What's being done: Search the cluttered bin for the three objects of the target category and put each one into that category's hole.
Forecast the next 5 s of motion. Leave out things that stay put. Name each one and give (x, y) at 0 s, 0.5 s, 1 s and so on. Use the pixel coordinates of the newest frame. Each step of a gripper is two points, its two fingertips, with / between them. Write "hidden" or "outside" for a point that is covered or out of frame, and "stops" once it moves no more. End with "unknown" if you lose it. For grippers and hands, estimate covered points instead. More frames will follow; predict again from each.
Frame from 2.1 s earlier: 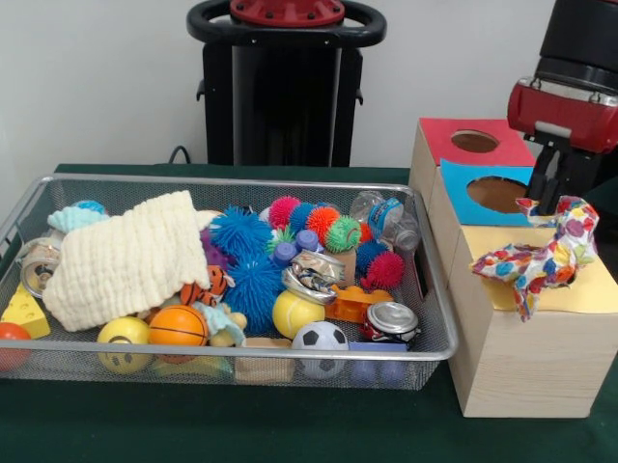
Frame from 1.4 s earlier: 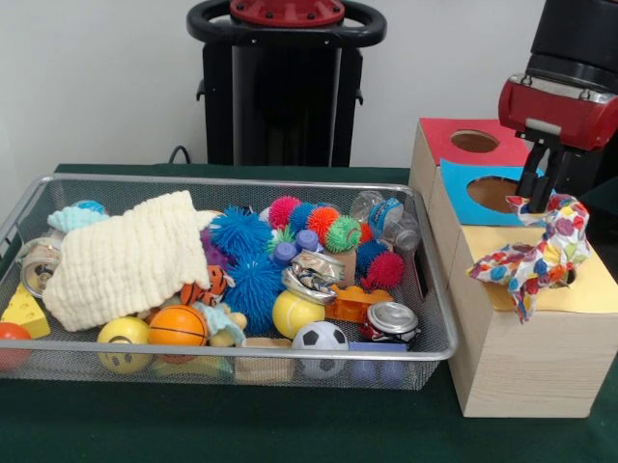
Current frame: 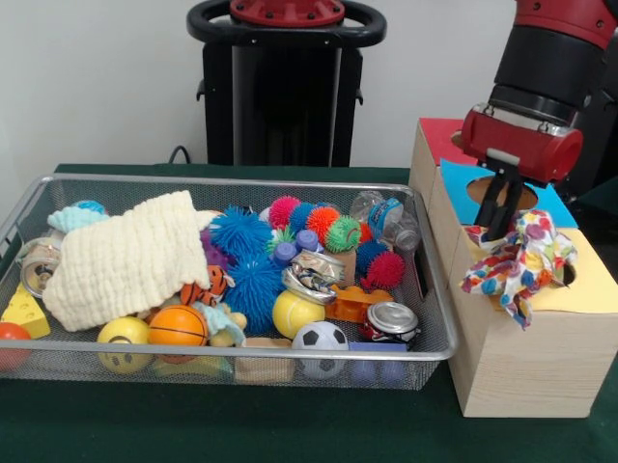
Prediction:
polka-dot tissue paper: (520, 262) (519, 264) (512, 259) (477, 257) (483, 241) (483, 222) (463, 190) (478, 167) (485, 156) (482, 137) (489, 118)
gripper: (479, 230)/(479, 230) (473, 238)/(473, 238) (469, 225)/(469, 225) (411, 186)/(411, 186) (444, 179)/(444, 179) (493, 161)/(493, 161) (495, 121)/(495, 121) (534, 77)/(534, 77) (528, 56)/(528, 56) (523, 29)/(523, 29) outside

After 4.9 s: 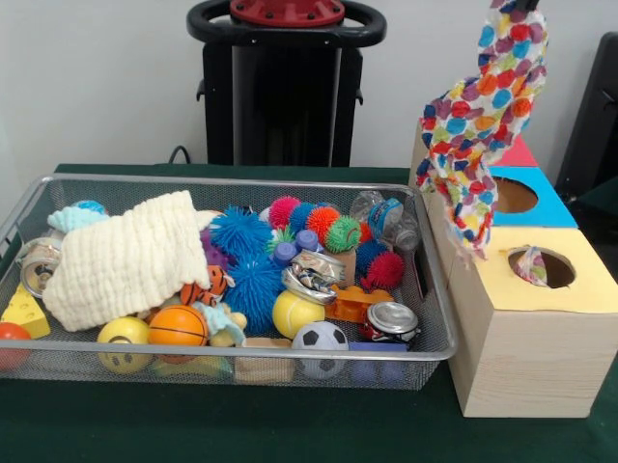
polka-dot tissue paper: (481, 123) (520, 95) (549, 73) (582, 66) (572, 72) (585, 95) (584, 103) (581, 108) (568, 114) (566, 119) (566, 121)

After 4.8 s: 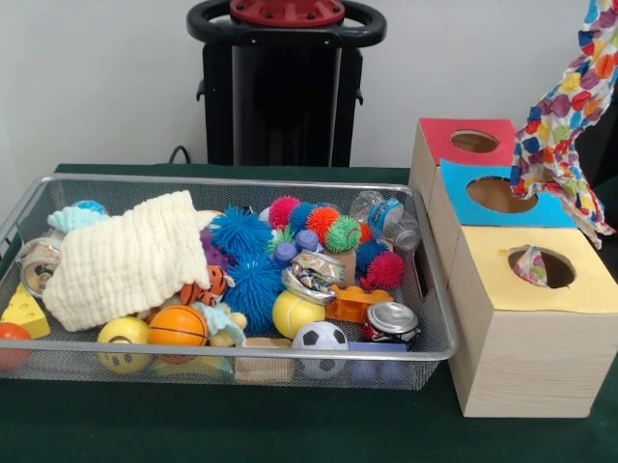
polka-dot tissue paper: (566, 121) (568, 123) (573, 136) (573, 157) (550, 171) (551, 173) (553, 173) (552, 183) (552, 197) (552, 206) (557, 210)
gripper: outside outside outside outside (584, 22)/(584, 22) (582, 25)/(582, 25) (583, 23)/(583, 23) (582, 50)/(582, 50) (567, 72)/(567, 72) (572, 82)/(572, 82) (578, 90)/(578, 90)

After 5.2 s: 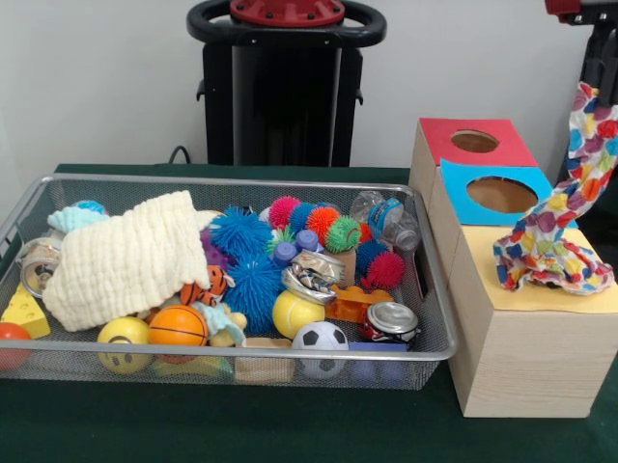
polka-dot tissue paper: (562, 212) (562, 212) (565, 217) (567, 221) (562, 222) (548, 221) (554, 223) (562, 229) (571, 232) (567, 228) (551, 225)
gripper: (586, 99)/(586, 99) (581, 97)/(581, 97) (577, 112)/(577, 112) (580, 119)/(580, 119) (534, 145)/(534, 145) (527, 152)/(527, 152) (553, 158)/(553, 158) (572, 164)/(572, 164) (579, 169)/(579, 169) (572, 161)/(572, 161) (531, 164)/(531, 164)

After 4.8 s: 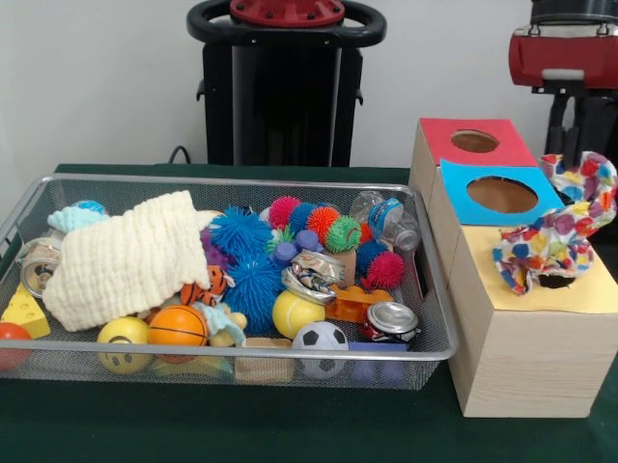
polka-dot tissue paper: (558, 226) (533, 224) (520, 218) (542, 224) stops
gripper: (548, 162)/(548, 162) (499, 164)/(499, 164) (473, 154)/(452, 145) (456, 144)/(442, 136) (427, 124)/(427, 124) (397, 96)/(397, 96) (419, 87)/(417, 85) (473, 113)/(442, 92) (498, 135)/(467, 115) (517, 164)/(486, 144) (500, 168)/(500, 168)

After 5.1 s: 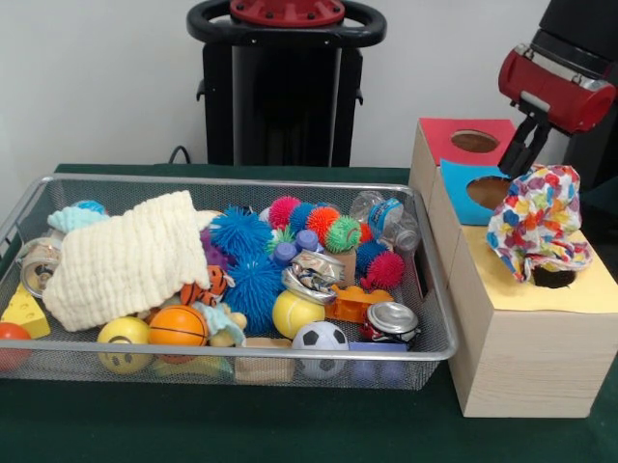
gripper: (500, 167)/(500, 167) (506, 174)/(506, 174) (508, 180)/(508, 180) (511, 187)/(511, 187) (501, 160)/(501, 160) (491, 136)/(460, 115) (487, 126)/(456, 104) (531, 101)/(496, 81) (586, 66)/(546, 50) outside/(583, 52) outside/(577, 87)

